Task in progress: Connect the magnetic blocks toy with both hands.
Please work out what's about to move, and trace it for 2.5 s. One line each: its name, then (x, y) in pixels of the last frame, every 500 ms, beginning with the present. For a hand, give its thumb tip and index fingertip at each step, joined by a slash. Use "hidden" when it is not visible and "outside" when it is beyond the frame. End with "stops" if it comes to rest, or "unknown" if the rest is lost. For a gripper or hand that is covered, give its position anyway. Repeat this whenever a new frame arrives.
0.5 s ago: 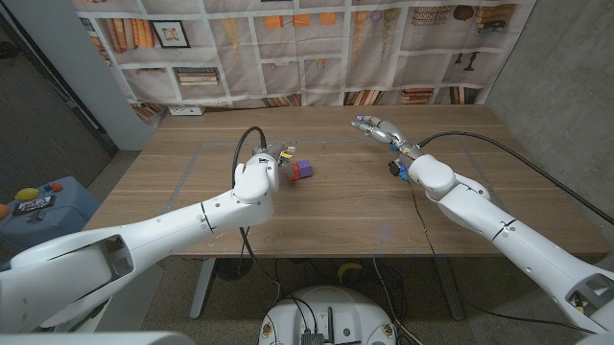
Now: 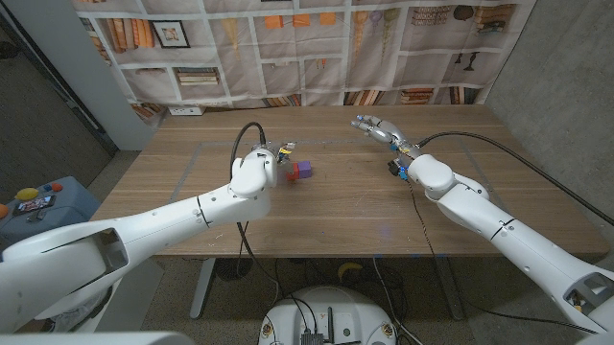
left robot hand: (291, 174)/(286, 161) (291, 168)/(284, 156) (294, 161)/(285, 148) (295, 152)/(284, 140) (290, 141)/(281, 132) (287, 132)/(278, 126)
right robot hand: (351, 123)/(357, 117) (352, 123)/(358, 117) (353, 120)/(360, 115) (357, 119)/(362, 113) (363, 120)/(364, 112) (368, 121)/(366, 111)

